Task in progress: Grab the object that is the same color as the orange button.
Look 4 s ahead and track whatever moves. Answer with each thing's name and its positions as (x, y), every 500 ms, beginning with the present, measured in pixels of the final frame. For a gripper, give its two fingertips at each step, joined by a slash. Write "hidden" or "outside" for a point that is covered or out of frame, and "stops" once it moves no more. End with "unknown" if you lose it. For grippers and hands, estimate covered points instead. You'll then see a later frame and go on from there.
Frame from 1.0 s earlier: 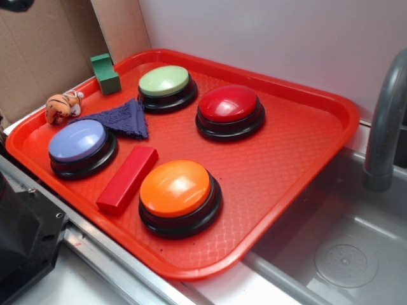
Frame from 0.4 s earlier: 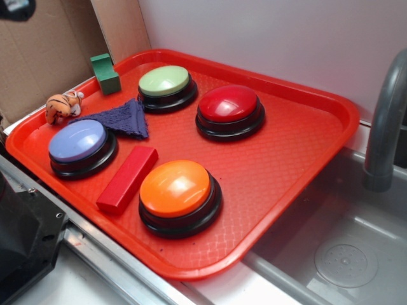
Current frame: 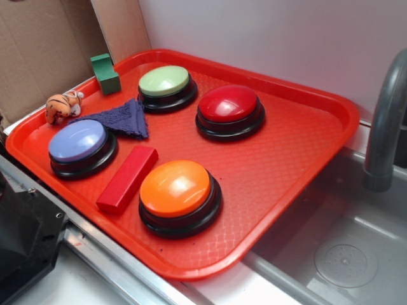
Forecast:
orange plush tiger toy: (64, 107) (64, 107) (64, 107) (64, 107) (64, 107) (63, 106) (57, 91) (66, 44) (85, 23)
robot's right gripper: outside/(36, 8) (27, 50)/(67, 39) (33, 78)/(74, 67) (38, 102)/(79, 94) (48, 119)/(87, 112) (56, 117)/(83, 111) (54, 102)/(78, 98) (69, 53)/(94, 49) (87, 32)/(112, 28)

